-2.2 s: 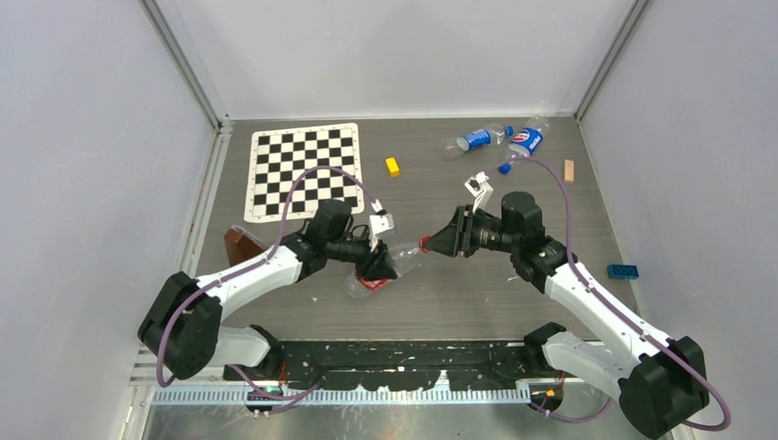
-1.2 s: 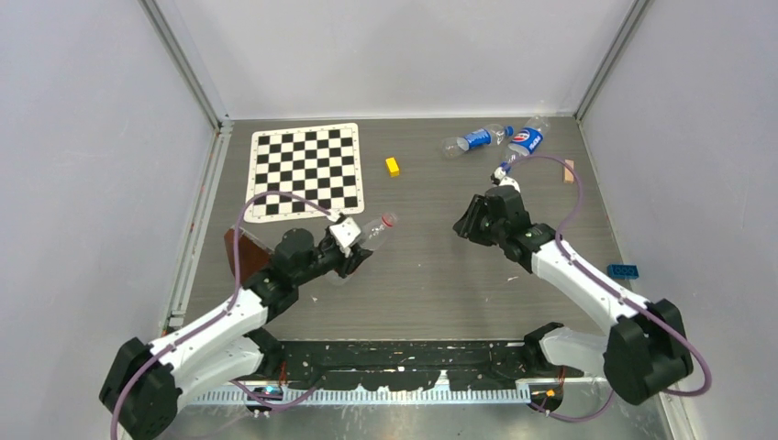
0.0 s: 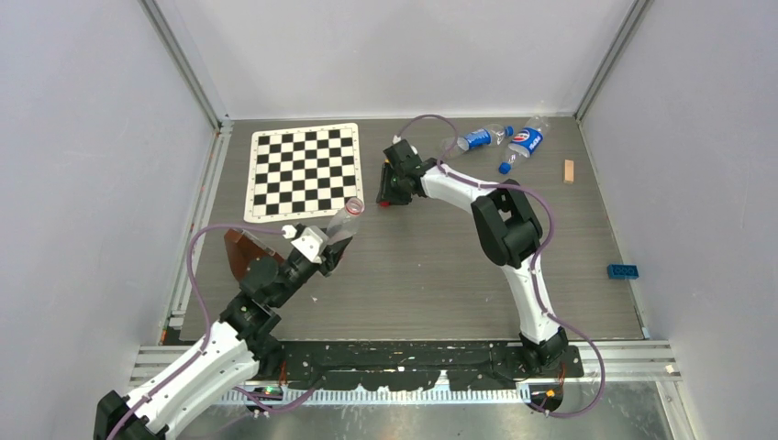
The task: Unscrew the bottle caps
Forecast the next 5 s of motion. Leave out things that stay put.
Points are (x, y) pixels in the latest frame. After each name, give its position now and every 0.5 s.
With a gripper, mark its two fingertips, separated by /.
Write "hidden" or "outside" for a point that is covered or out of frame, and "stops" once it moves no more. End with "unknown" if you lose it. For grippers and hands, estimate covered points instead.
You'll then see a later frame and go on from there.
clear bottle with red label: (339, 231) (344, 231) (347, 232) (355, 240) (357, 243) (358, 246) (360, 245) (373, 234) (396, 195) (397, 183) (396, 180)
robot's left gripper: (342, 226)/(350, 233) (345, 228)/(353, 235) (348, 229)/(356, 236) (356, 235)/(363, 242) (361, 235)/(368, 242) (366, 237)/(372, 245) (364, 237)/(374, 248) (353, 223)/(378, 250) (329, 219)/(361, 241) stops
robot's right gripper: (380, 201)/(391, 202) (377, 204)/(396, 206) (399, 216)/(418, 221) (391, 206)/(406, 206) (375, 222)/(393, 220) (370, 218)/(385, 216) (369, 216)/(378, 215) (380, 211)/(392, 210) (399, 170)/(414, 169) (392, 161)/(407, 160) (392, 158)/(407, 156)

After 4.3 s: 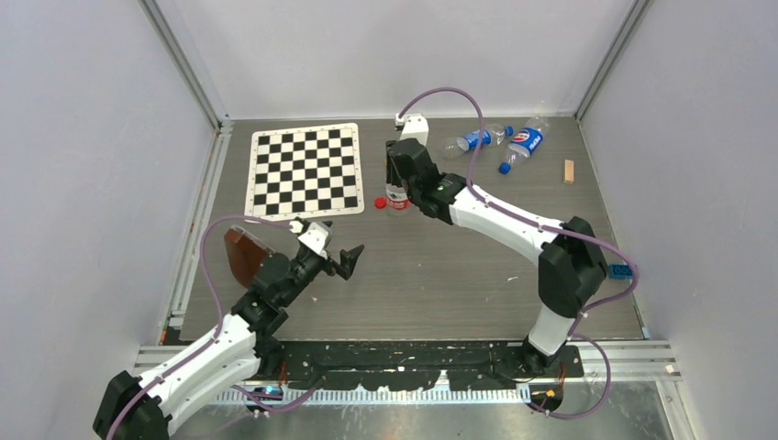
robot's right gripper: (393, 164)/(408, 162) (393, 158)/(408, 157) (391, 157)/(405, 155) (388, 157)/(406, 155) (385, 163)/(409, 159) (380, 164)/(411, 160) (389, 168)/(423, 162) (430, 153)/(465, 157) (478, 132)/(495, 154) (472, 129)/(482, 151) (470, 136)/(477, 151)

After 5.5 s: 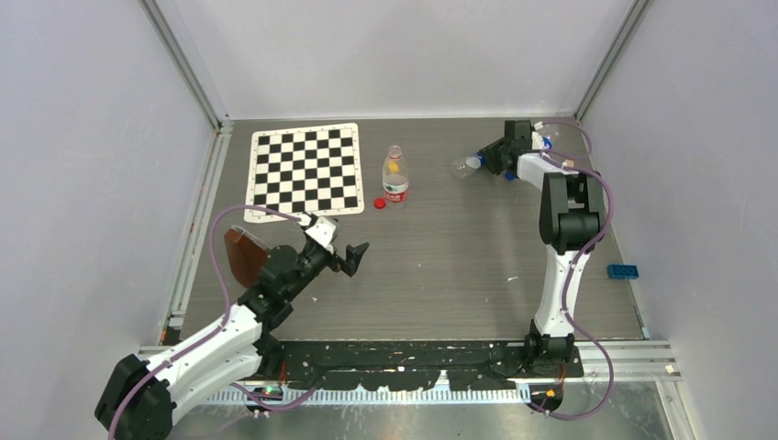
clear bottle with blue label and cap: (485, 158) (483, 175) (461, 196) (449, 210) (429, 242) (419, 243) (413, 243) (410, 240) (407, 243) (395, 250) (394, 259)
robot's left gripper: (338, 220)/(367, 242) (340, 221)/(369, 243) (354, 222)/(381, 241) (362, 224)/(387, 243) (384, 218)/(403, 232) (404, 213)/(414, 228) (407, 210)/(414, 224) (407, 218)/(415, 231) (406, 223)/(412, 235) (391, 230)/(401, 243) (394, 240)/(402, 255)
robot's right gripper: (481, 154)/(485, 162) (475, 172)/(480, 179) (455, 201)/(458, 205) (446, 218)/(448, 217) (429, 251)/(430, 246) (415, 254)/(418, 250) (412, 252)/(414, 248) (409, 248)/(410, 244) (406, 254)/(409, 244) (407, 250)/(417, 241) (412, 214)/(425, 214)

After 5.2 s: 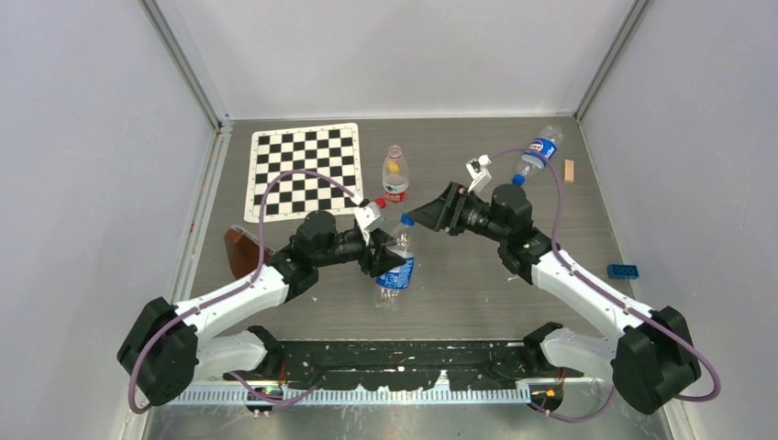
clear bottle with blue label and cap: (395, 263) (395, 267) (396, 269) (396, 271) (394, 265) (390, 258) (390, 257) (387, 259) (382, 267) stops
robot's left gripper: (398, 243)/(406, 259) (400, 248)/(407, 263) (400, 248)/(407, 263) (399, 249)/(407, 264) (393, 235)/(411, 263) (393, 234)/(411, 261) (397, 238)/(410, 258) (397, 241)/(405, 252) (391, 254)/(397, 268) stops
robot's right gripper: (409, 214)/(421, 216) (405, 218)/(409, 219) (403, 221)/(409, 222) (404, 223)/(409, 224) (406, 217)/(412, 218) (409, 209)/(414, 211) (410, 209)/(414, 210) (409, 210)/(414, 211) (416, 221)/(430, 225) (417, 242)/(427, 243) (414, 237)/(421, 239)

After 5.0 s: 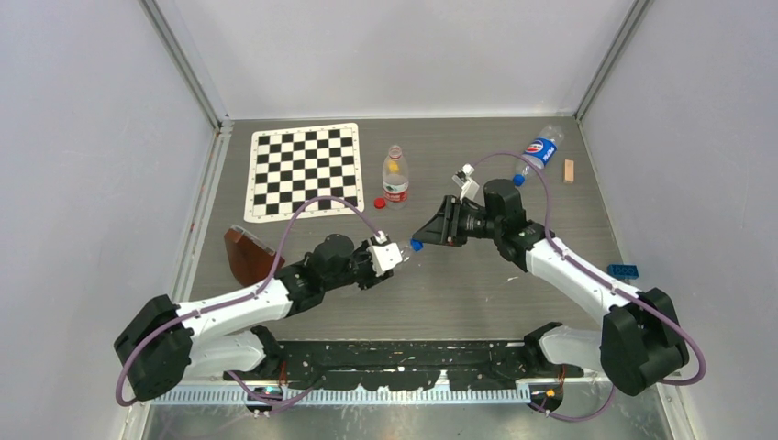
robot's left gripper: (386, 254)/(392, 268) (386, 254)/(391, 268) (386, 253)/(391, 267) (386, 253)/(392, 267) (390, 258)/(395, 272) (395, 277)/(397, 290) (387, 264)/(391, 277) (384, 256)/(388, 269) (383, 255)/(388, 269) (384, 255)/(389, 269) (388, 266)/(391, 280)
robot's right gripper: (414, 236)/(421, 238) (412, 239)/(419, 241) (413, 240)/(418, 241) (413, 241)/(418, 241) (417, 249)/(421, 248) (417, 269)/(421, 263) (409, 259)/(422, 249) (404, 247)/(416, 243) (407, 244)/(415, 242) (406, 244)/(412, 243) (412, 258)/(416, 253)

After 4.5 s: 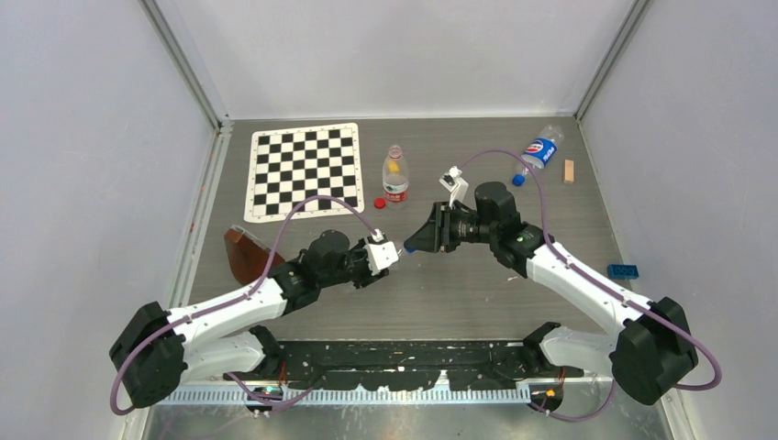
clear bottle with blue label and cap: (370, 265) (374, 273) (378, 282) (377, 280) (374, 273) (372, 267) (371, 266) (375, 271) (380, 280) (381, 277) (379, 257)
robot's left gripper: (384, 255)/(389, 269) (388, 266)/(391, 280) (394, 280)/(394, 293) (385, 263)/(388, 276) (384, 258)/(388, 272) (384, 258)/(389, 272) (385, 259)/(389, 272) (389, 265)/(392, 278) (394, 279)/(394, 292) (394, 290)/(392, 303) (387, 254)/(391, 267)
robot's right gripper: (406, 244)/(412, 243) (412, 258)/(416, 253) (418, 267)/(420, 258) (416, 251)/(427, 237) (408, 239)/(419, 235) (407, 242)/(414, 240) (407, 242)/(413, 240) (412, 253)/(416, 247) (416, 264)/(418, 255) (421, 275)/(420, 264) (412, 238)/(425, 228)

